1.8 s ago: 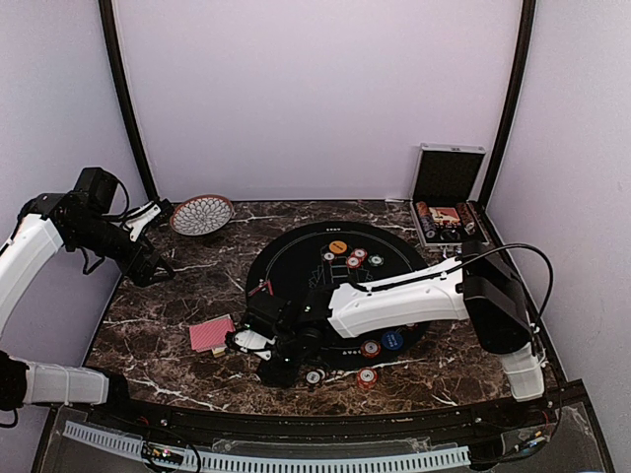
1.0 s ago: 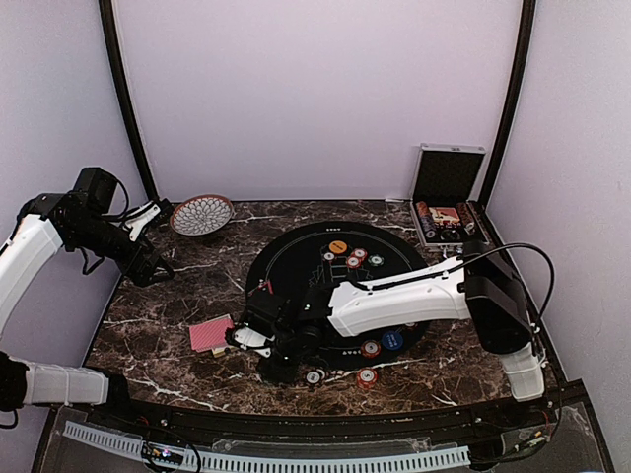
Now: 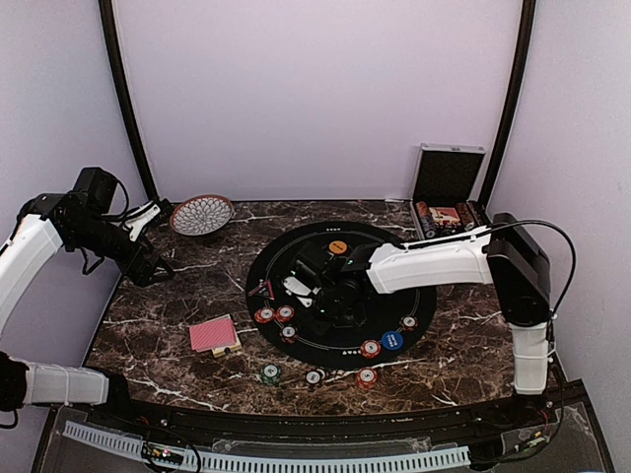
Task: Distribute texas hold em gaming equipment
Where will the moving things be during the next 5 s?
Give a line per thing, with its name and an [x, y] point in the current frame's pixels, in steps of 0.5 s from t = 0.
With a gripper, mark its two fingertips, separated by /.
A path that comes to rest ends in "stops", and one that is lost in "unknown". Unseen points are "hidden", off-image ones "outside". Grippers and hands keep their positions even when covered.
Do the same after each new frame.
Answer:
robot's left gripper: [154, 251]/[173, 275] [154, 251]/[173, 275] [154, 251]/[173, 275] [154, 251]/[173, 275] [154, 251]/[173, 276] [155, 257]/[174, 281] [155, 258]/[174, 283] [155, 258]/[174, 283] [155, 260]/[174, 285] [157, 270]/[175, 295] [160, 272]/[177, 299]
robot's right gripper: [304, 328]/[314, 317] [304, 324]/[315, 313] [301, 324]/[316, 310] [277, 337]/[294, 315] [264, 379]/[279, 352] [263, 386]/[276, 359] [264, 385]/[273, 366] [266, 383]/[273, 369] [266, 382]/[273, 368] [277, 363]/[286, 350] [357, 335]/[369, 326]

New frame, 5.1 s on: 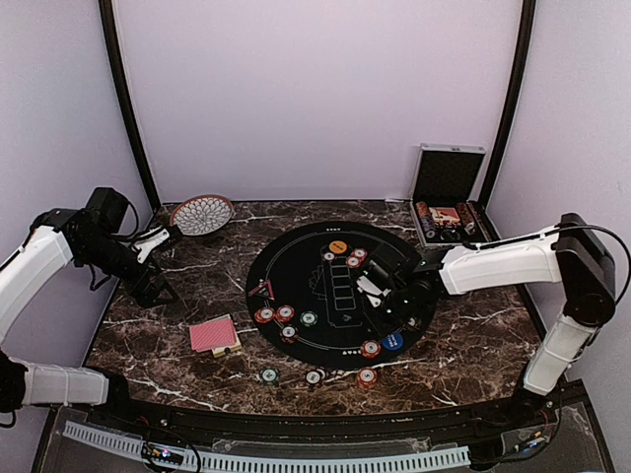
robot's left gripper: [160, 273]/[177, 299] [162, 273]/[178, 300] [164, 279]/[179, 307] [180, 301]/[192, 331] [195, 317]/[204, 350] [198, 317]/[204, 351] [197, 319]/[203, 353] [198, 319]/[203, 353] stops
robot's right gripper: [366, 331]/[378, 323] [368, 327]/[380, 320] [364, 329]/[384, 317] [350, 315]/[377, 301] [340, 308]/[372, 294] [336, 309]/[370, 294] stops

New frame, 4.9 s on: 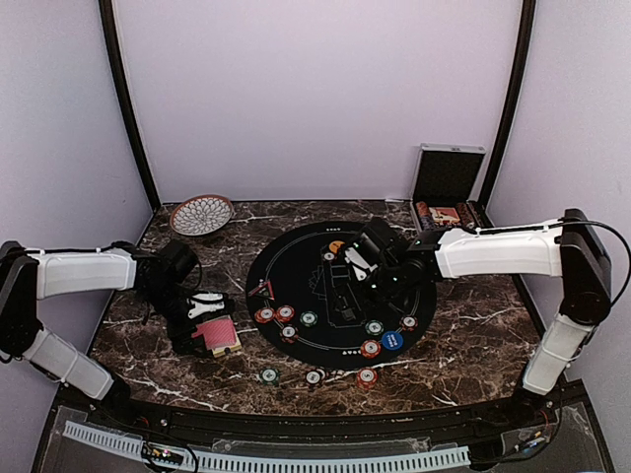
red-backed card deck: [212, 333] [213, 333] [214, 333] [214, 333] [215, 330] [214, 319] [219, 296] [230, 276] [237, 270] [241, 272] [246, 273]
red-backed playing card: [212, 332] [213, 332] [214, 332] [214, 332] [215, 329] [214, 318] [219, 295] [230, 275] [237, 269] [241, 271] [246, 272]
robot's left gripper: [201, 322]/[206, 354] [201, 322]/[207, 356] [202, 323]/[207, 356] [203, 328]/[208, 352] [203, 327]/[207, 351] [202, 317]/[207, 341] [205, 289]/[210, 313] [222, 270]/[227, 295] [229, 271]/[234, 296] [233, 273]/[237, 298] [236, 272]/[240, 297]
robot's right gripper: [333, 311]/[367, 296] [332, 309]/[366, 296] [332, 308]/[365, 295] [332, 307]/[364, 294] [331, 307]/[362, 295] [325, 308]/[355, 298] [283, 284]/[313, 284] [261, 277]/[285, 286] [250, 273]/[269, 285] [243, 270]/[256, 282] [244, 271]/[249, 278]

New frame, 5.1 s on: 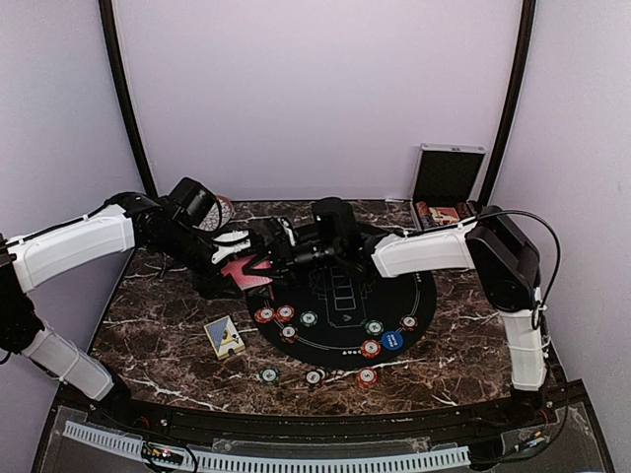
robot's left gripper: [236, 270]/[241, 296] [242, 261]/[250, 296] [246, 258]/[252, 293] [248, 262]/[252, 287] [248, 262]/[252, 291] [250, 265]/[254, 300] [249, 267]/[253, 293] [249, 270]/[253, 296] [248, 274]/[251, 299] stops
robot's right gripper: [244, 272]/[249, 278] [247, 277]/[250, 280] [246, 274]/[248, 277] [245, 271]/[248, 276] [248, 275]/[249, 278] [248, 277]/[250, 281] [248, 281]/[250, 285] [247, 278]/[253, 289] [246, 280]/[257, 293] [246, 280]/[258, 291] [255, 278]/[266, 288]

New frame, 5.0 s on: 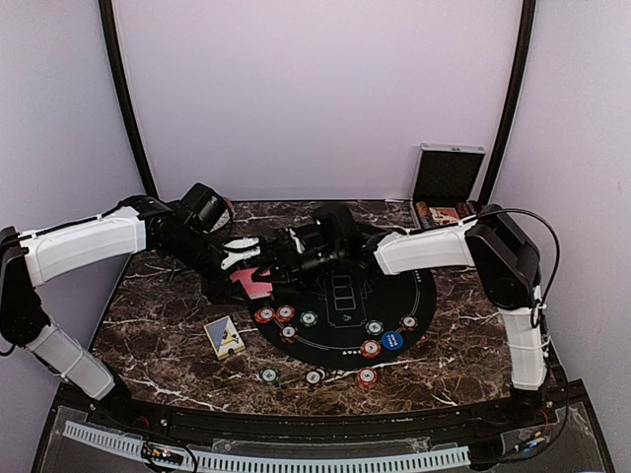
red-backed card deck: [251, 283] [251, 282] [253, 282] [253, 283] [253, 283] [253, 283] [253, 283] [252, 282] [252, 282] [247, 280] [236, 281]
red-backed playing card: [251, 282] [251, 281] [253, 281] [254, 281] [254, 281] [254, 280] [254, 279] [253, 278] [252, 277] [277, 266] [292, 244]
robot's left gripper: [245, 276]/[248, 302] [246, 276]/[249, 301] [246, 278]/[249, 303] [245, 277]/[249, 302] [245, 277]/[249, 302] [245, 277]/[249, 302] [245, 277]/[249, 302] [244, 277]/[248, 302] [244, 277]/[248, 301] [237, 274]/[242, 299] [227, 276]/[233, 300]
robot's right gripper: [255, 278]/[266, 288] [248, 281]/[262, 295] [250, 286]/[262, 296] [256, 280]/[267, 290] [257, 277]/[267, 285] [266, 281]/[271, 286] [270, 277]/[274, 281] [269, 277]/[271, 279] [269, 276]/[269, 277] [297, 267]/[297, 267] [307, 244]/[307, 244]

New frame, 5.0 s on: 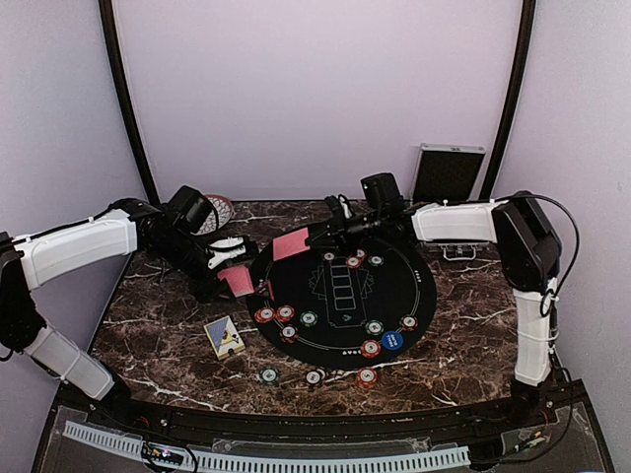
red-backed playing card: [292, 243] [270, 249] [266, 258] [264, 265] [264, 267] [264, 267] hidden hidden hidden hidden [264, 267]
robot's right gripper: [307, 244]/[307, 244] [282, 250]/[282, 250] [273, 261]/[274, 261] [277, 264]/[285, 270] [281, 256]/[300, 266] [260, 262]/[277, 277] [248, 269]/[264, 285] [235, 268]/[251, 285] [232, 275]/[249, 291] [243, 273]/[257, 286] [250, 266]/[261, 276]

